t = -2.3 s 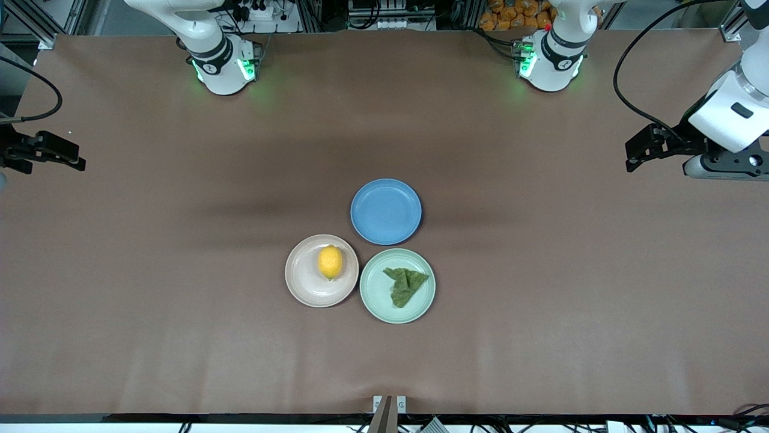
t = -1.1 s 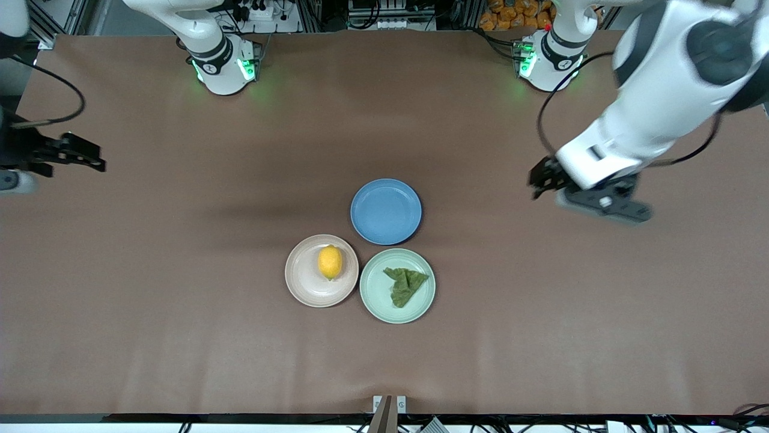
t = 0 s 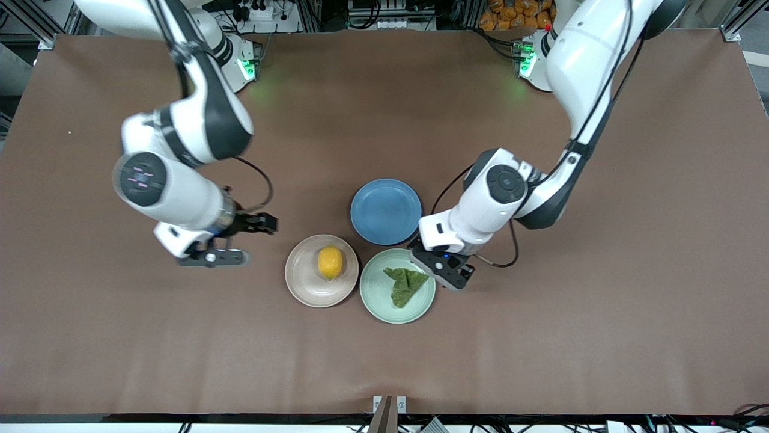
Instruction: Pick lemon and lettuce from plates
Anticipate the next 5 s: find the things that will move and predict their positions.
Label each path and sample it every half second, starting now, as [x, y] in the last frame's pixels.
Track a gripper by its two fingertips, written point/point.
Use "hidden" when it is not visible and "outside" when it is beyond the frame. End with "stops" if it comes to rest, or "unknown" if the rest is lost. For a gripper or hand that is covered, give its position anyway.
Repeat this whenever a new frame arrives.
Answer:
yellow lemon: [330, 261] [330, 261] [330, 261] [330, 261] [330, 261] [330, 261] [330, 261] [286, 264] [233, 267] [183, 269] [172, 262]
green lettuce leaf: [405, 285] [405, 285] [405, 285] [405, 286] [404, 288] [405, 292] [459, 290] [497, 286] [531, 280] [561, 275] [560, 275]
robot's left gripper: [412, 262]/[442, 285] [399, 264]/[425, 286] [398, 268]/[422, 289] [402, 275]/[415, 287] [407, 281]/[409, 282] [409, 285]/[409, 285] [460, 278]/[460, 278] [549, 265]/[550, 265] [567, 264]/[579, 269] [572, 268]/[607, 284] [618, 260]/[666, 277]
robot's right gripper: [233, 232]/[271, 230] [284, 250]/[319, 250] [313, 257]/[345, 257] [311, 262]/[343, 263] [313, 263]/[344, 264] [315, 264]/[346, 265] [323, 263]/[345, 264] [302, 271]/[324, 271] [234, 276]/[257, 271] [174, 270]/[198, 265] [145, 263]/[168, 257]

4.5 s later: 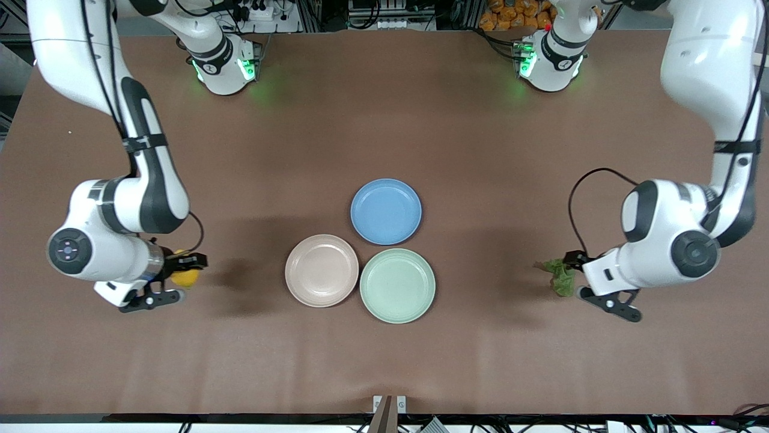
yellow lemon: [184, 269] [173, 262] [162, 255] stops
robot's left gripper: [568, 267]/[602, 282] [615, 265]/[663, 282] [646, 226]/[700, 234] [657, 201]/[711, 201] [658, 182]/[713, 182] [656, 179]/[710, 178] [658, 169]/[711, 168] [656, 170]/[708, 168] [654, 169]/[706, 169] [652, 169]/[704, 169] [660, 168]/[713, 167]
robot's right gripper: [178, 271]/[202, 266] [146, 264]/[169, 258] [151, 256]/[173, 251] [158, 258]/[179, 253] [159, 259]/[180, 254] [152, 261]/[182, 253] [133, 261]/[166, 255] [104, 239]/[141, 240] [77, 197]/[118, 199] [46, 166]/[91, 167] [32, 157]/[79, 158]

